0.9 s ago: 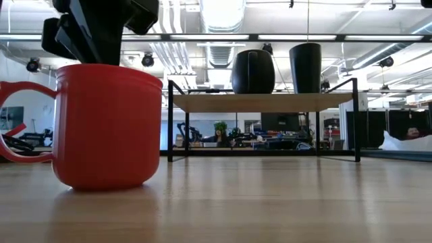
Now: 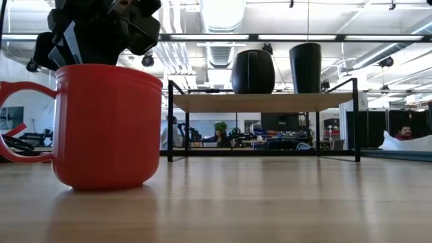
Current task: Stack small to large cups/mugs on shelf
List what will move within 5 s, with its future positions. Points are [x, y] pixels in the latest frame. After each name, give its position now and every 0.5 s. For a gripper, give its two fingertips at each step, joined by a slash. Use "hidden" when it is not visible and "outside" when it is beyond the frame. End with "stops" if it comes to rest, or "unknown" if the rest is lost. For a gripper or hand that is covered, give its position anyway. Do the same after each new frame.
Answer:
red mug: [97, 126] [167, 34] [192, 45] [204, 65] [205, 69] [202, 72] [200, 78] stops
robot's left gripper: [97, 107]/[100, 104] [148, 36]/[148, 36] [176, 39]/[176, 39] [187, 61]/[187, 61] [185, 67]/[185, 67] [186, 66]/[186, 66] [185, 68]/[189, 67] [185, 64]/[191, 63] [180, 54]/[185, 53] [185, 67]/[191, 66] [171, 21]/[175, 18]

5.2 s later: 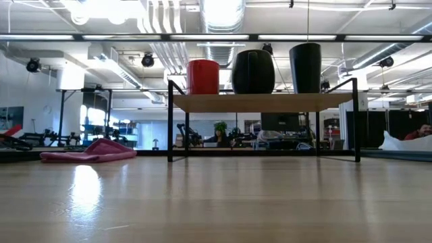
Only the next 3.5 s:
robot's left gripper: outside outside outside [112, 35]/[109, 28] [111, 76]/[111, 70] [112, 87]/[112, 81] [112, 91]/[112, 86] [112, 92]/[112, 87]
robot's right gripper: outside outside outside outside [392, 6]/[392, 6] [379, 33]/[379, 33] stops

